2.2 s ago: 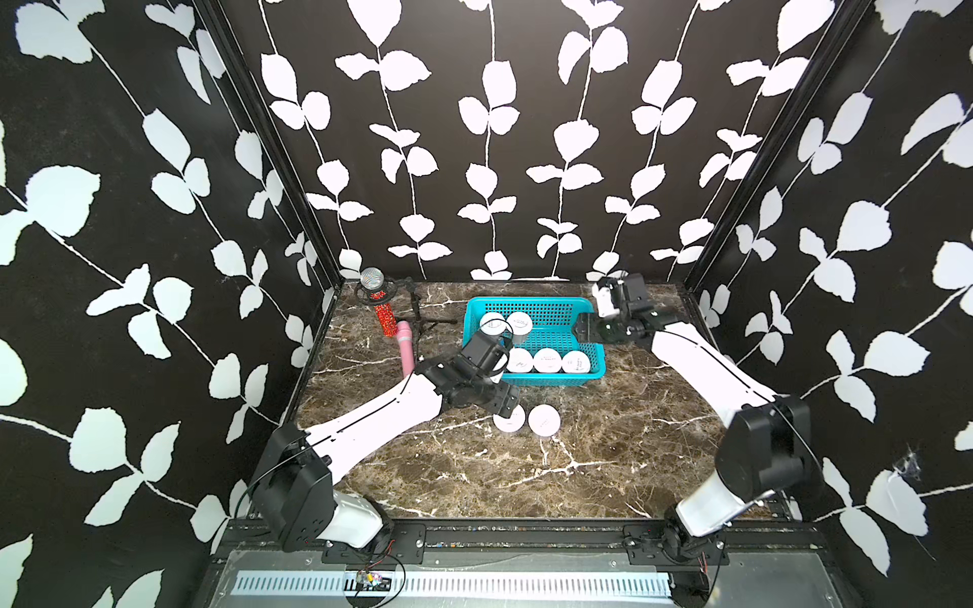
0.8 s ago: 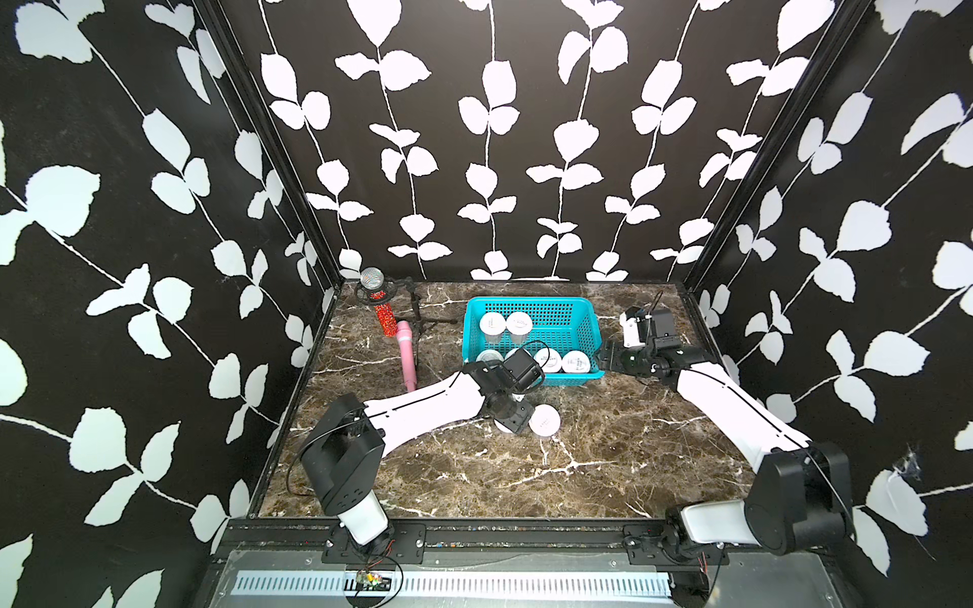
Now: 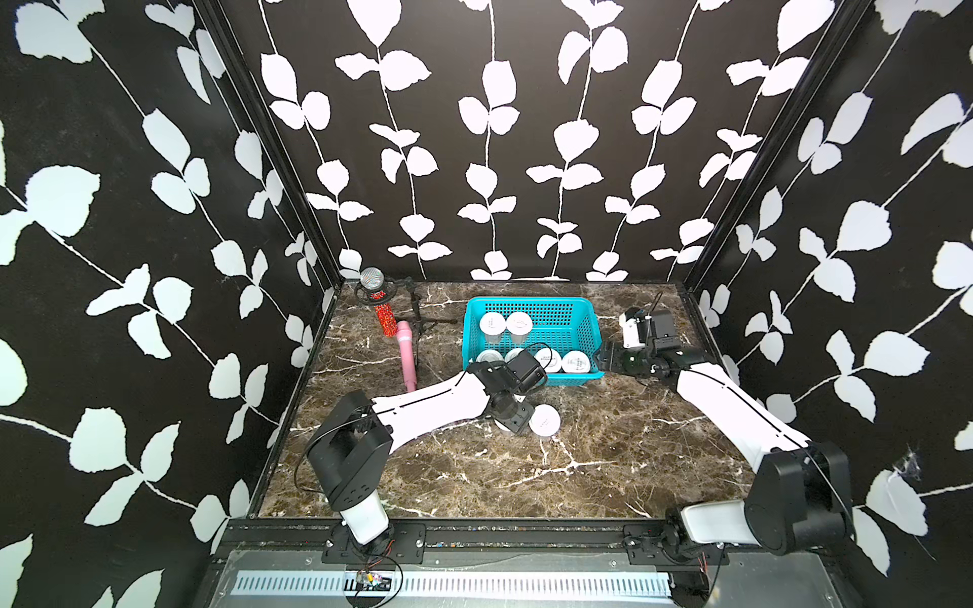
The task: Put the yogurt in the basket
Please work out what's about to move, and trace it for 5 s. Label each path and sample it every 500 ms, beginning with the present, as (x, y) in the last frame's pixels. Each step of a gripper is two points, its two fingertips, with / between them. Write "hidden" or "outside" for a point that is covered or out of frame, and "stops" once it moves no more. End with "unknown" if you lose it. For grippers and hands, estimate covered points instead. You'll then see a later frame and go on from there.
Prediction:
white yogurt cup: (509, 418) (509, 418) (507, 411) (502, 403) (505, 390) (520, 359) (535, 333) (545, 324) stops
robot's left gripper: (501, 406)/(522, 420) (501, 407)/(521, 420) (499, 399)/(518, 411) (492, 388)/(512, 400) (495, 374)/(515, 387) (515, 340)/(535, 353) (529, 318)/(549, 329) (538, 310)/(557, 321) (539, 315)/(557, 325) stops
robot's right gripper: (594, 356)/(617, 361) (594, 355)/(617, 361) (594, 353)/(613, 358) (589, 332)/(604, 335) (592, 333)/(599, 335) (591, 339)/(597, 341) (592, 343)/(597, 344) stops

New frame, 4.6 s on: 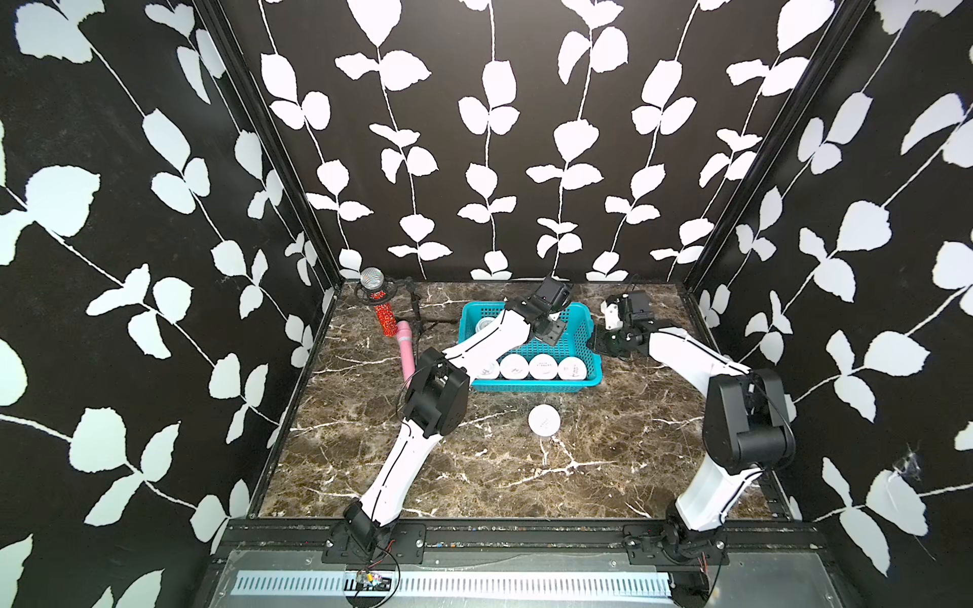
robot's left gripper: (537, 321)/(555, 331) (535, 321)/(553, 331) (532, 322)/(554, 334) (533, 317)/(556, 330) (513, 299)/(543, 314) (471, 340)/(503, 350) (444, 358)/(478, 363) stops
robot's right gripper: (586, 344)/(591, 346) (586, 344)/(591, 346) (586, 345)/(591, 346) (585, 347)/(591, 349) (583, 350)/(598, 353) (589, 340)/(610, 342) (579, 357)/(603, 354) (552, 404)/(574, 389) (539, 425)/(562, 405) (535, 431)/(558, 409) (533, 427)/(553, 409)

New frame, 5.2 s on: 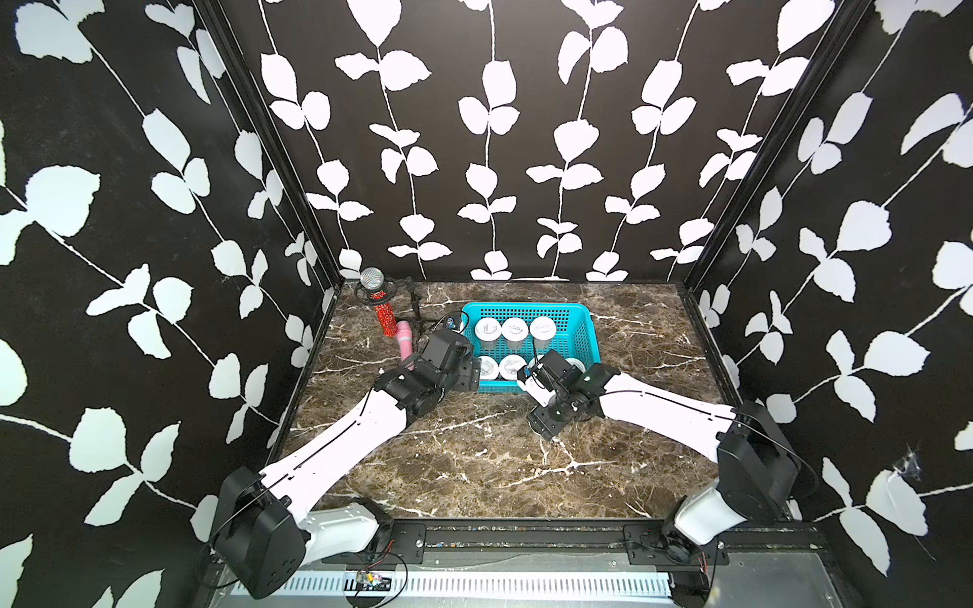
white yogurt cup: (544, 421) (544, 421) (543, 416) (550, 401) (561, 380) (569, 358) (578, 336) (575, 326) (573, 332) stops
robot's left gripper: (439, 359)/(474, 363) (439, 359)/(474, 363) (439, 359)/(474, 363) (438, 359)/(473, 363) (435, 354)/(466, 355) (448, 359)/(466, 357) (458, 359)/(465, 359) (460, 360)/(465, 360) (456, 370)/(463, 370) stops
robot's right gripper: (534, 428)/(553, 411) (534, 427)/(551, 411) (533, 423)/(550, 408) (541, 405)/(558, 392) (556, 389)/(573, 378) (566, 371)/(583, 363) (571, 335)/(590, 330) (568, 324)/(587, 321) (565, 330)/(584, 326) stops

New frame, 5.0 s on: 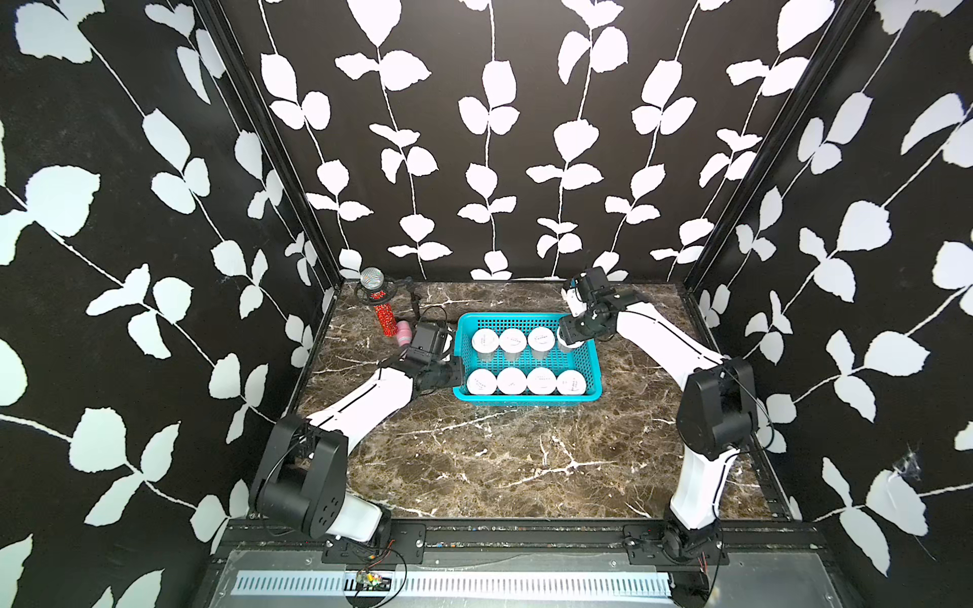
robot's left gripper: (456, 374)/(463, 373) (455, 373)/(462, 372) (455, 374)/(462, 373) (455, 373)/(461, 372) (455, 373)/(461, 372) (454, 373)/(461, 372) (452, 372)/(461, 371) (431, 364)/(454, 363) (389, 353)/(427, 353) (374, 352)/(410, 354) (376, 356)/(413, 359)
robot's right gripper: (562, 335)/(580, 330) (560, 336)/(578, 331) (559, 339)/(576, 335) (558, 340)/(575, 336) (558, 339)/(575, 335) (555, 339)/(578, 335) (553, 332)/(580, 327) (568, 327)/(600, 324) (620, 338)/(658, 344) (643, 354)/(682, 361) (640, 359)/(678, 365)

